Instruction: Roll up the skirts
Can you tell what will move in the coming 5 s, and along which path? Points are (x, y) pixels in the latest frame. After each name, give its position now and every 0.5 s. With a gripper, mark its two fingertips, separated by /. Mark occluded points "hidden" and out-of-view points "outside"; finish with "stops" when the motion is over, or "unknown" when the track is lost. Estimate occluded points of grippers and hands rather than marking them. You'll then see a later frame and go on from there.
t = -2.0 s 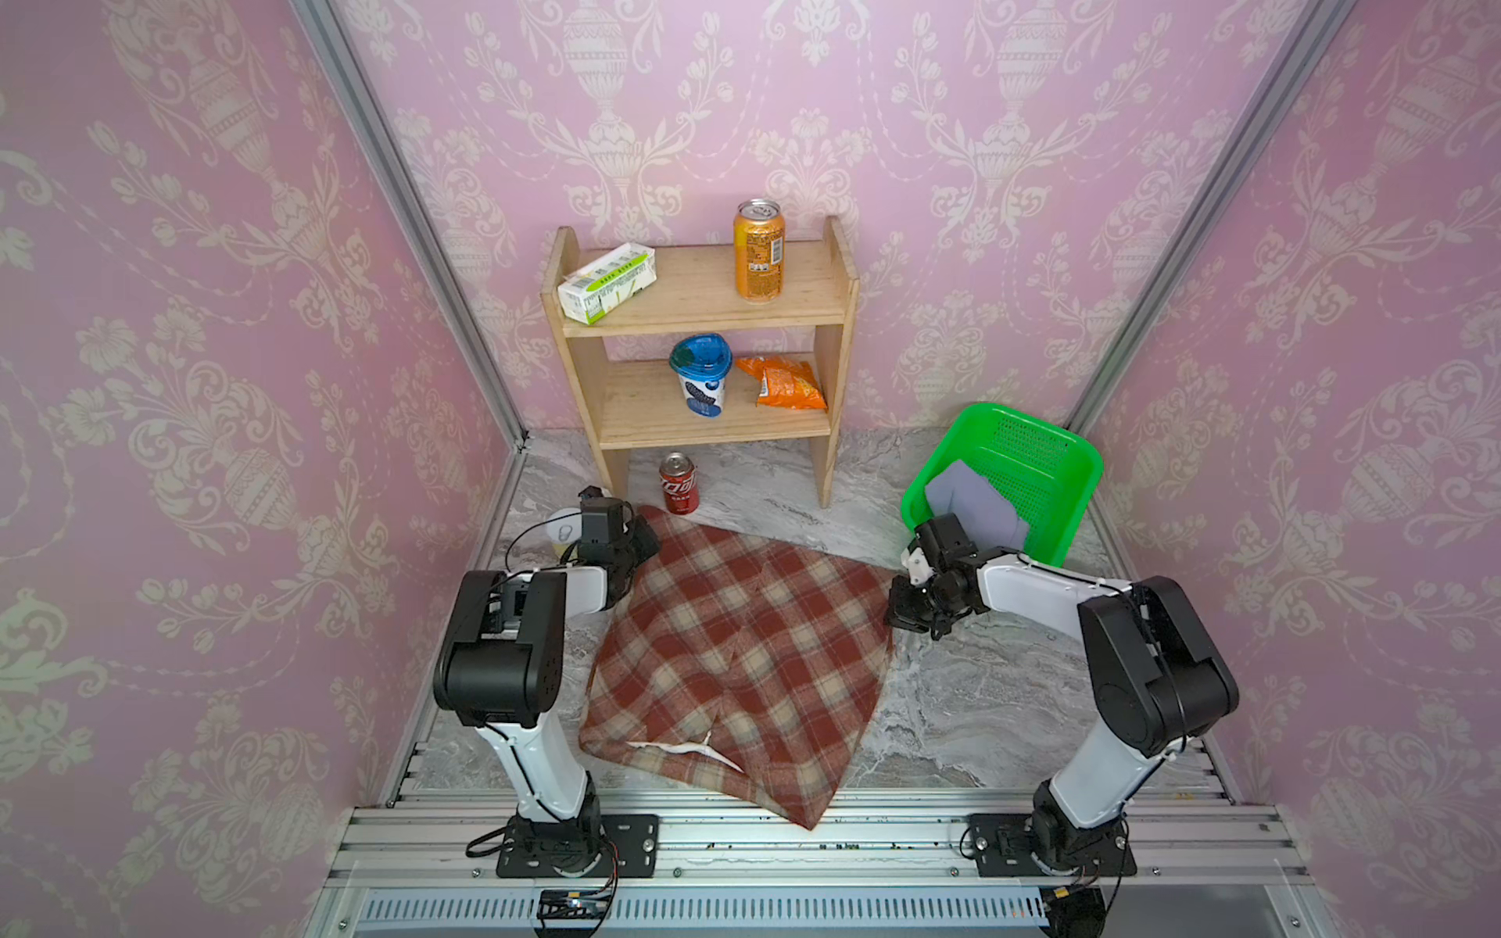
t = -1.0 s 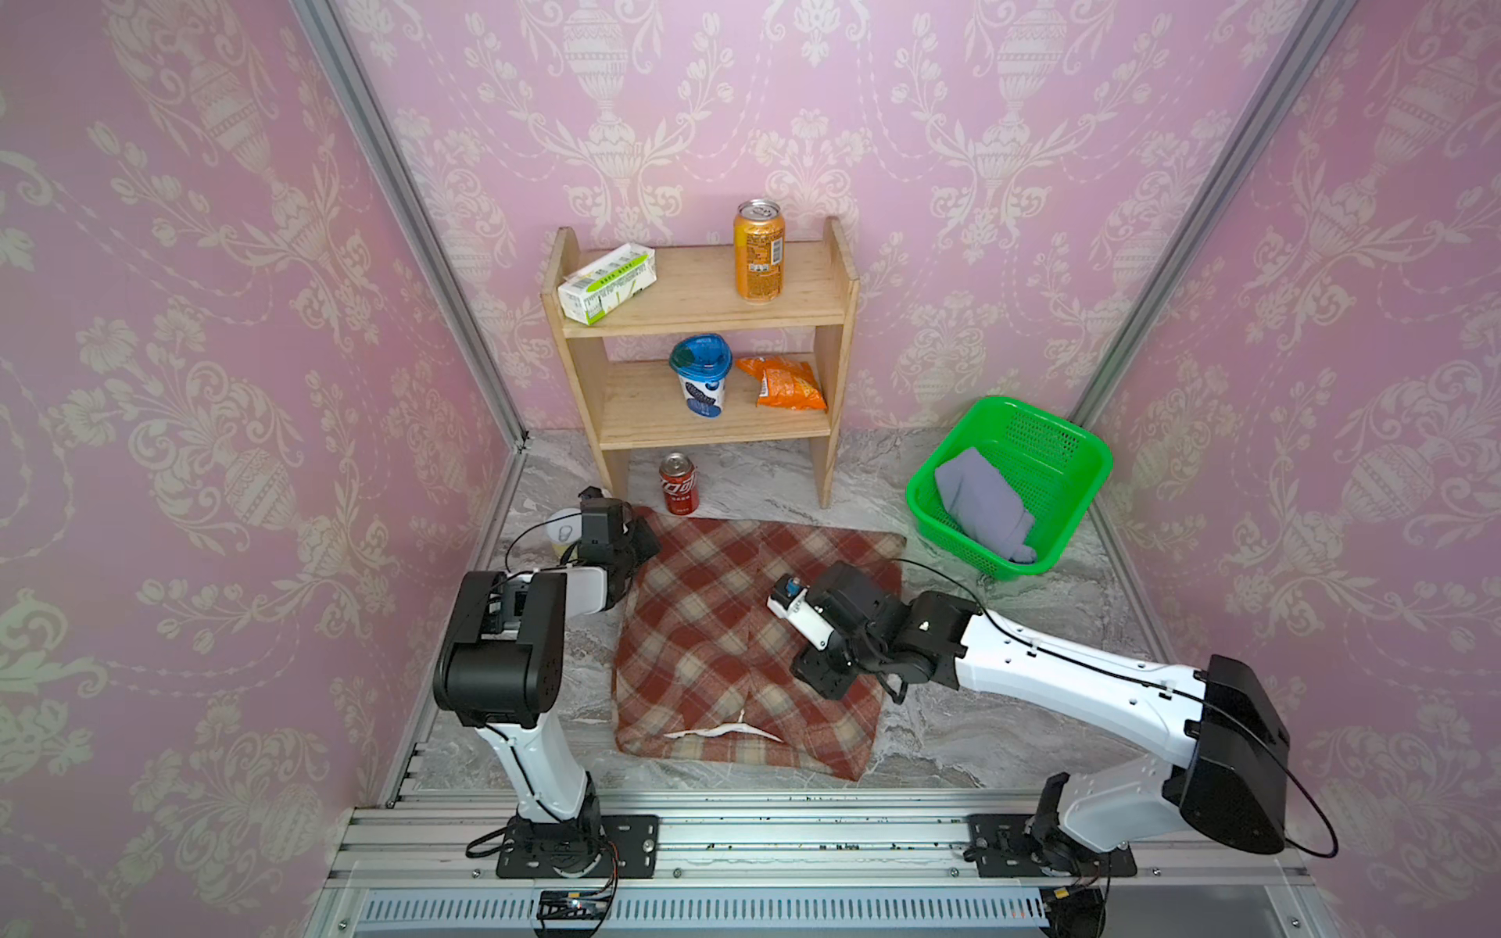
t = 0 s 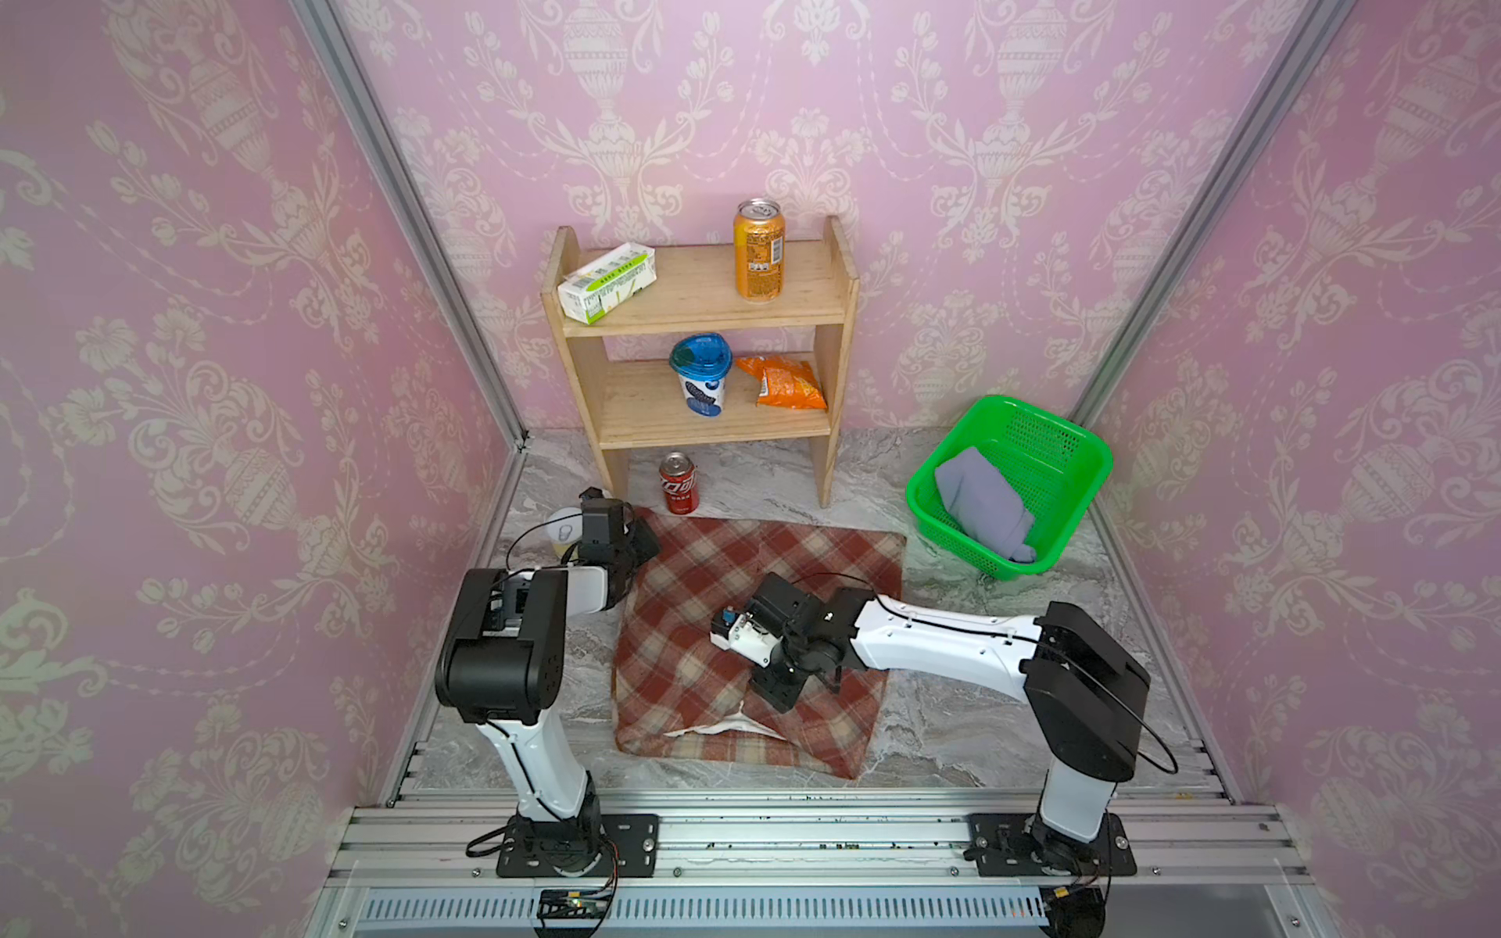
red plaid skirt: (755, 645) (755, 645) (755, 645) (755, 645) (755, 645) (755, 645) (763, 636) (766, 618) (790, 614) (811, 617) (826, 622)
robot's left gripper: (645, 535)/(646, 534) (645, 536)/(647, 535) (645, 537)/(647, 536) (644, 538)/(646, 537) (645, 532)/(646, 531) (645, 532)/(647, 531) (640, 531)/(641, 530) (609, 513)/(610, 512) (697, 490)/(698, 489) (779, 476)/(781, 475) (801, 471)/(834, 475)
robot's right gripper: (757, 690)/(757, 689) (759, 705)/(770, 687) (758, 738)/(780, 678) (675, 735)/(709, 674) (600, 747)/(636, 698) (610, 761)/(639, 715) (644, 721)/(646, 719) (698, 710)/(700, 707) (818, 689)/(820, 688) (881, 682)/(883, 682) (887, 694)/(941, 707)

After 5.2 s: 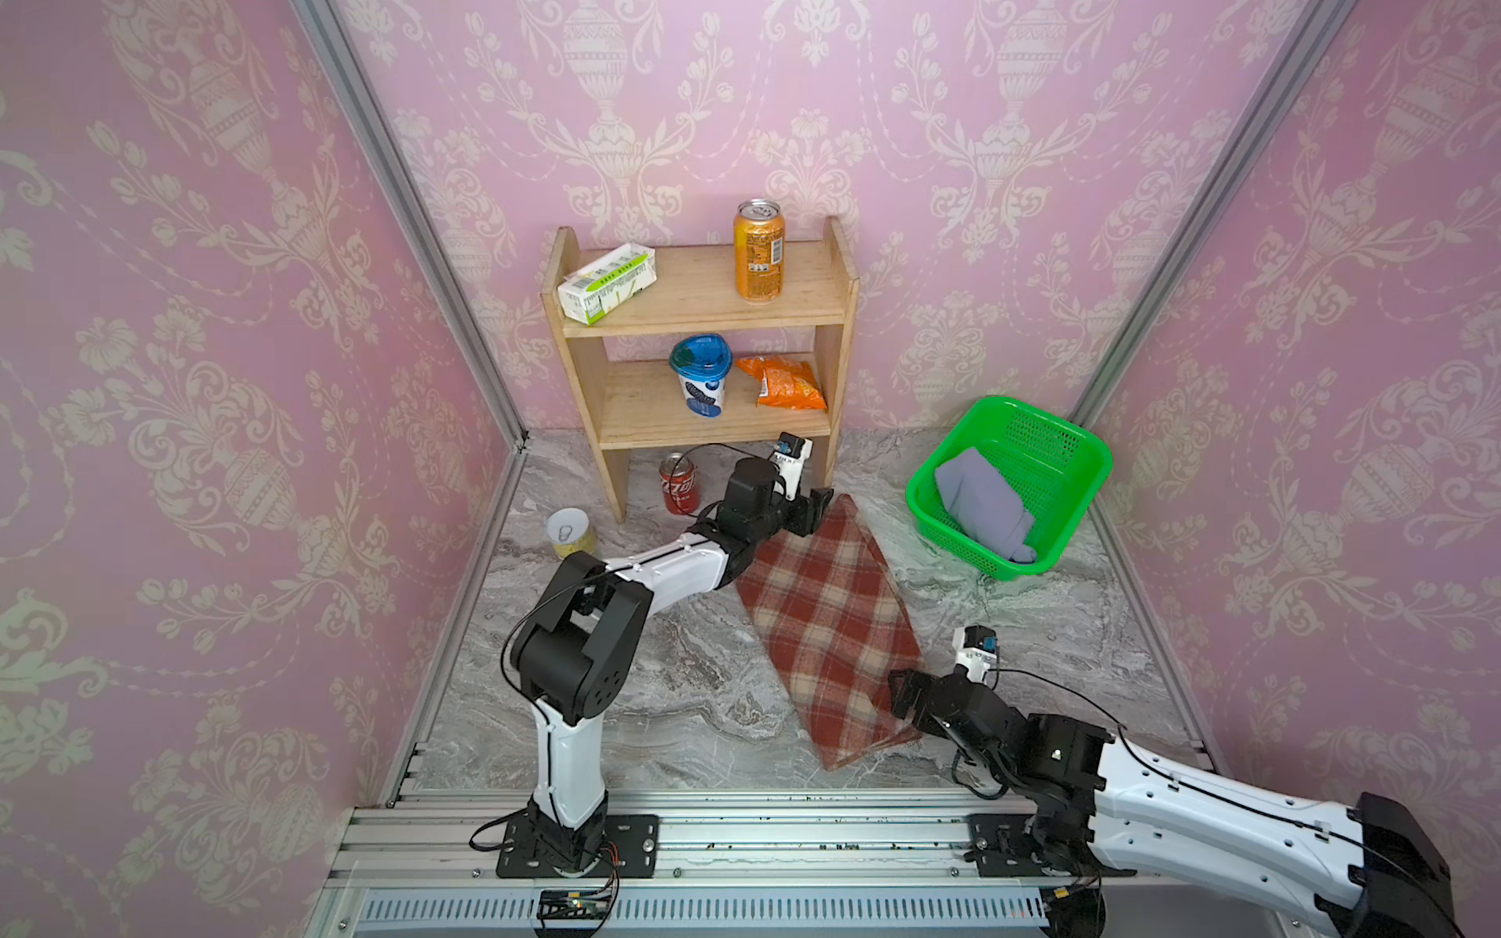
red plaid skirt: (833, 624) (837, 621) (837, 621) (837, 621) (839, 614) (834, 601) (816, 584) (806, 577) (802, 577) stops
robot's left gripper: (801, 479)/(831, 492) (831, 580)/(836, 638) (826, 682)/(805, 733) (834, 706)/(811, 752) (844, 730)/(842, 733) (858, 648)/(860, 653) (808, 612)/(812, 612) (808, 616)/(812, 615) (811, 627)/(815, 626) (801, 629)/(826, 615) (811, 598)/(854, 656)
robot's right gripper: (892, 675)/(946, 691) (923, 579)/(969, 607) (911, 549)/(951, 574) (926, 545)/(964, 573) (932, 559)/(970, 587) (947, 577)/(979, 605) (926, 608)/(955, 634) (871, 637)/(901, 666) (845, 610)/(869, 640) (849, 623)/(851, 625) (841, 615)/(842, 617)

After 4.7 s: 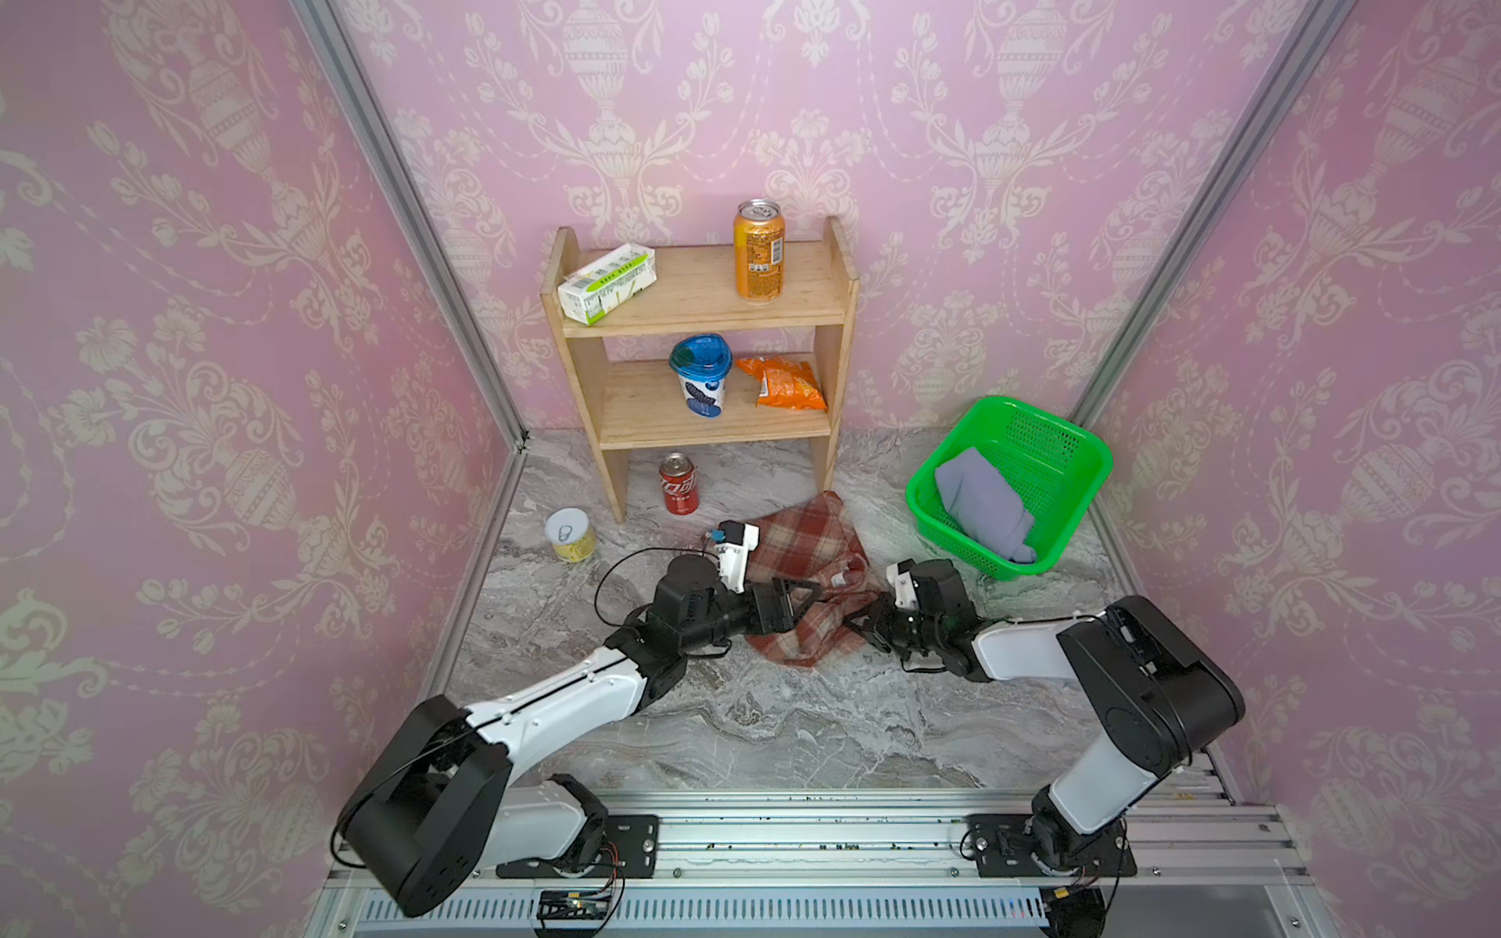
robot's left gripper: (784, 592)/(822, 591) (805, 627)/(831, 695) (825, 648)/(823, 712) (825, 626)/(822, 681) (843, 632)/(841, 651) (849, 629)/(850, 633) (852, 615)/(854, 617) (857, 608)/(859, 609) (844, 606)/(855, 606) (838, 566)/(874, 621) (845, 613)/(852, 675)
robot's right gripper: (844, 621)/(846, 623) (843, 615)/(845, 617) (848, 611)/(850, 613) (858, 615)/(860, 617) (866, 616)/(868, 618) (892, 601)/(912, 621) (889, 613)/(911, 639) (867, 584)/(889, 609) (853, 582)/(863, 592) (857, 588)/(860, 592) (867, 594)/(871, 597)

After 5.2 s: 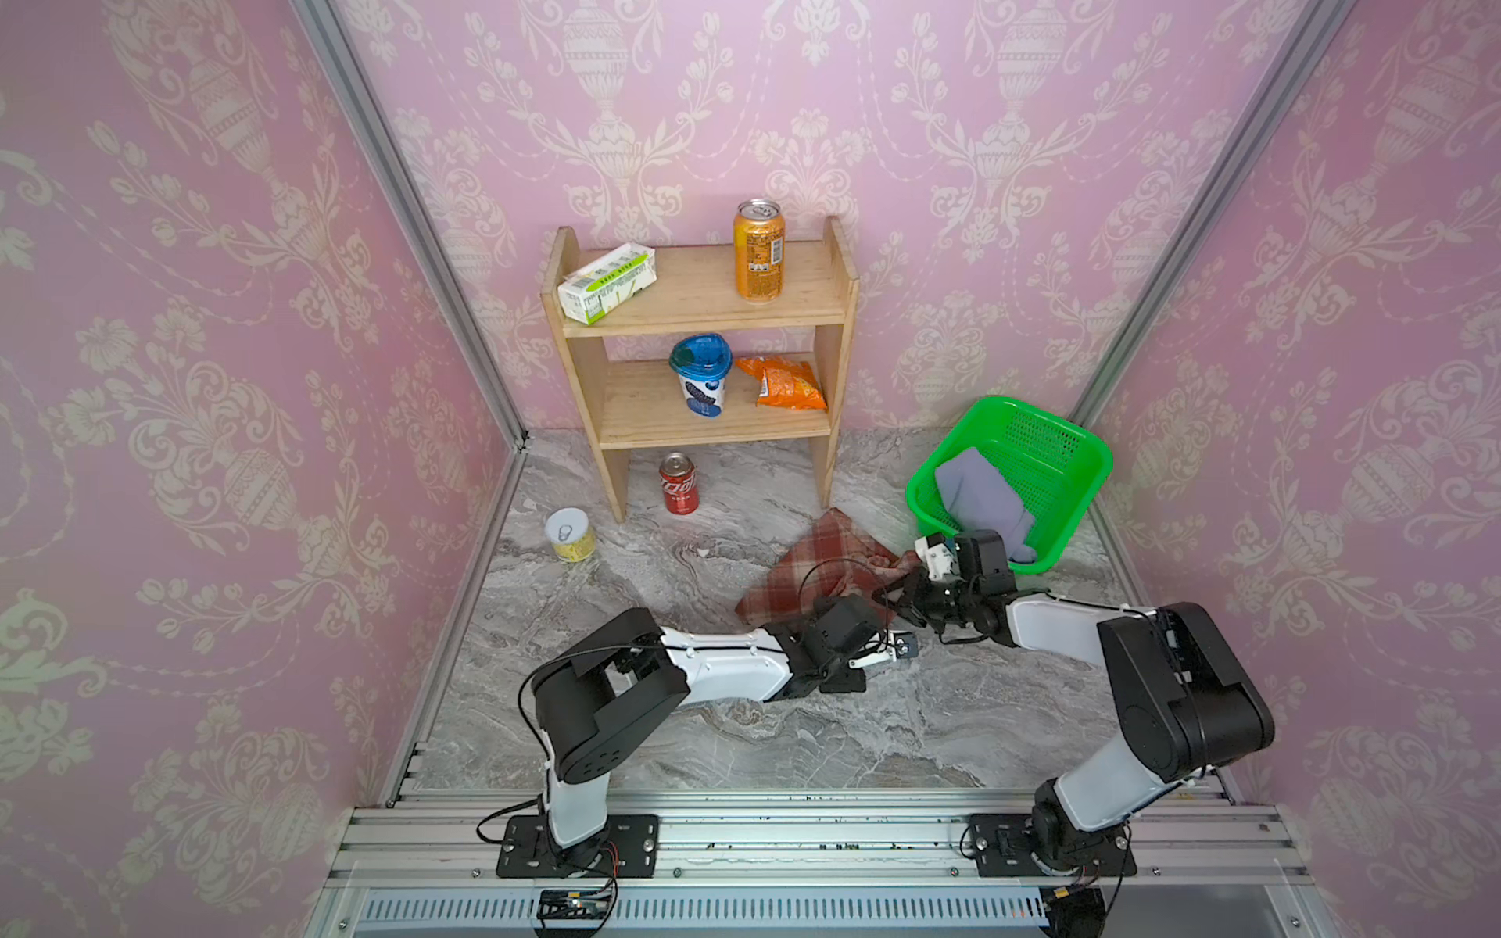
red plaid skirt: (826, 582) (849, 582) (865, 596) (875, 605) (882, 607) (891, 600) (894, 600) (896, 600) (899, 600) stops
robot's left gripper: (848, 607)/(854, 664) (856, 621)/(859, 634) (879, 618)/(886, 626) (892, 634)/(898, 640) (855, 587)/(888, 637) (889, 624)/(901, 688) (893, 619)/(897, 632) (868, 599)/(873, 606) (884, 610)/(890, 614) (891, 610)/(896, 612) (902, 623)/(908, 625)
robot's right gripper: (875, 596)/(879, 600) (901, 590)/(919, 610) (907, 594)/(930, 622) (897, 596)/(909, 611) (901, 604)/(904, 608) (903, 606)/(907, 610) (913, 603)/(917, 608) (906, 588)/(933, 618) (902, 601)/(926, 635) (890, 591)/(913, 625) (889, 597)/(902, 615)

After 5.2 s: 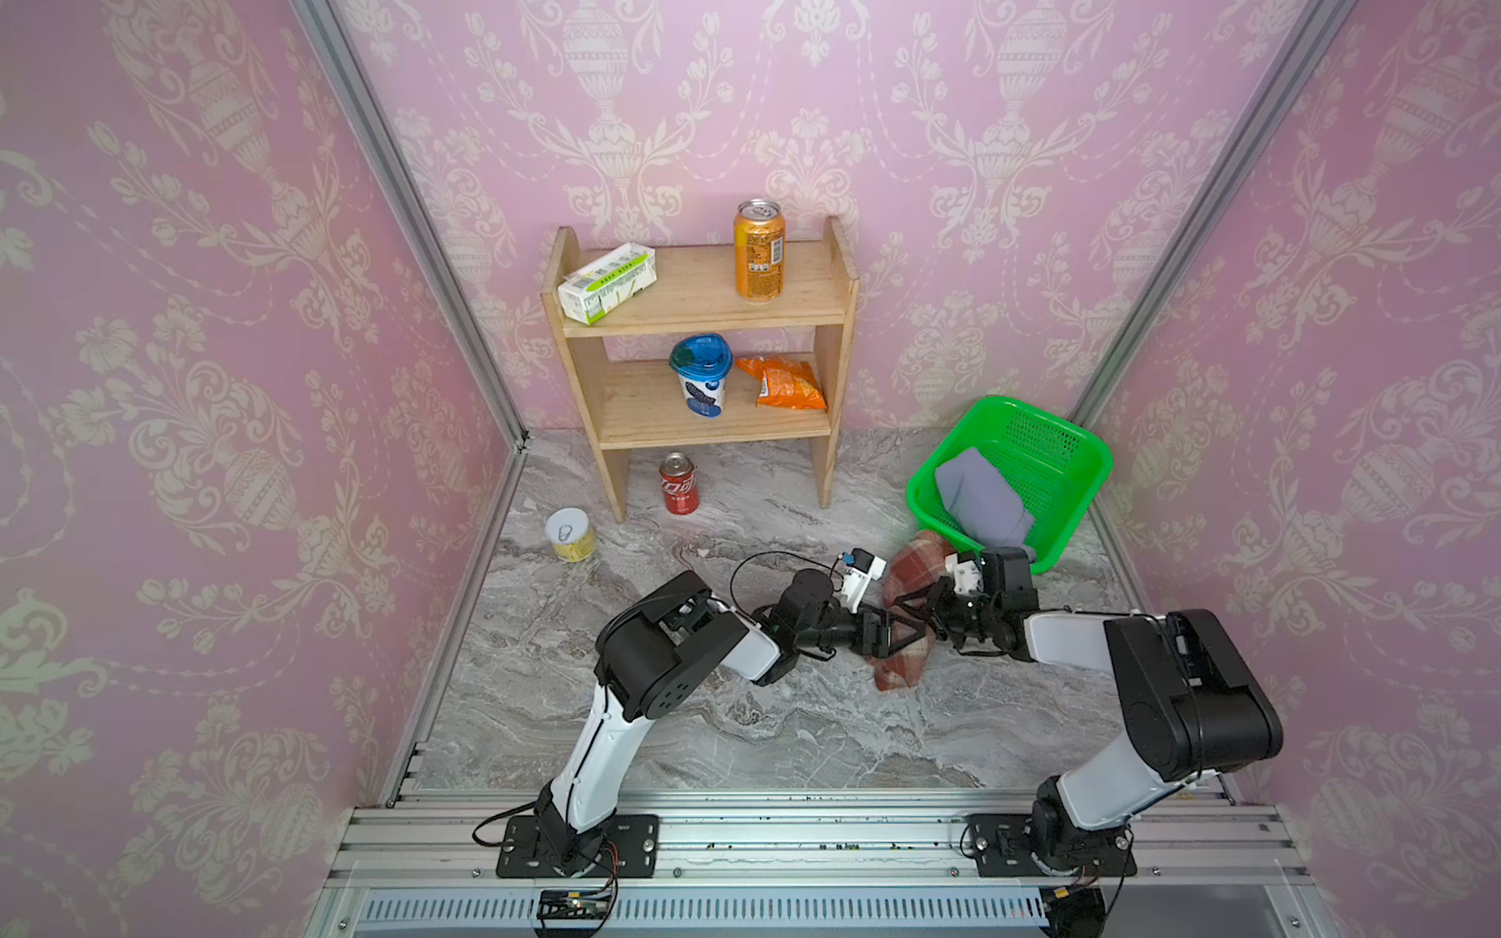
red plaid skirt: (910, 607) (929, 485) (964, 458) (997, 433) (1011, 455) stops
robot's left gripper: (901, 623)/(925, 633) (855, 572)/(902, 610) (796, 626)/(847, 669) (782, 635)/(833, 676) (789, 646)/(840, 685) (797, 647)/(847, 685) (797, 647)/(848, 685) (789, 644)/(841, 681) (770, 640)/(824, 675) (687, 569)/(751, 589) (584, 562)/(648, 564)
robot's right gripper: (896, 603)/(900, 609) (916, 476)/(925, 483) (976, 394)/(991, 393) (1006, 432)/(1019, 424) (1026, 465)/(1037, 457) (1008, 470)/(1019, 460) (996, 470)/(1043, 449) (1009, 452)/(1060, 433) (1011, 435)/(1066, 418) (980, 433)/(1043, 425) (963, 557)/(1025, 559)

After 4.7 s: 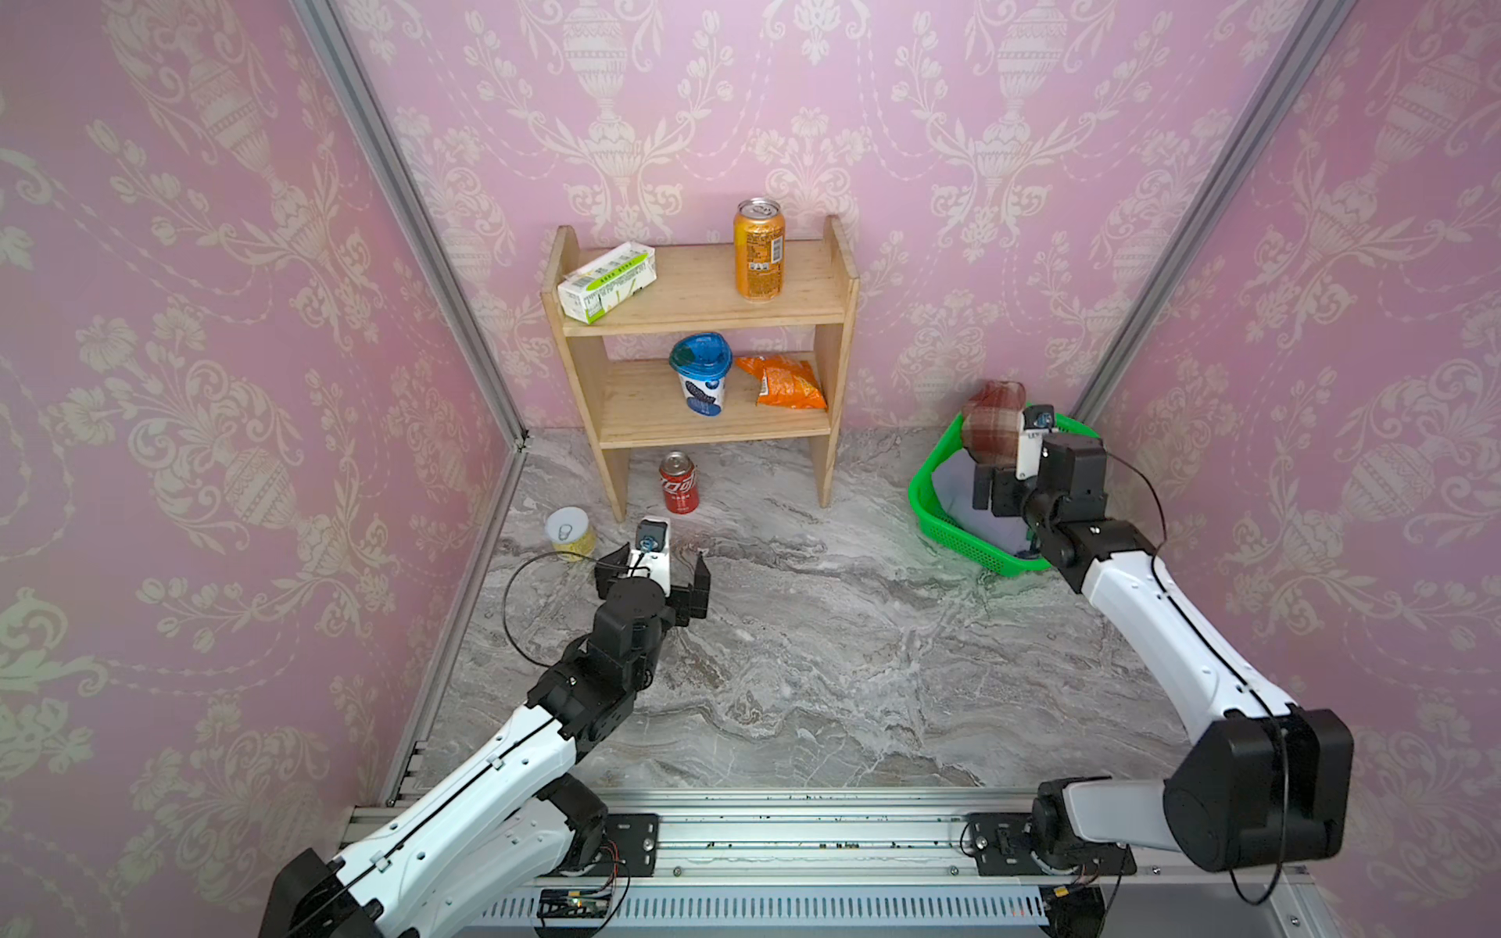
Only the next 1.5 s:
robot's left gripper: (631, 548)/(699, 558) (576, 582)/(637, 582) (579, 563)/(637, 562) (567, 571)/(625, 564)
robot's right gripper: (980, 471)/(1046, 469) (962, 564)/(1024, 567) (953, 567)/(1011, 567) (952, 559)/(1008, 559)

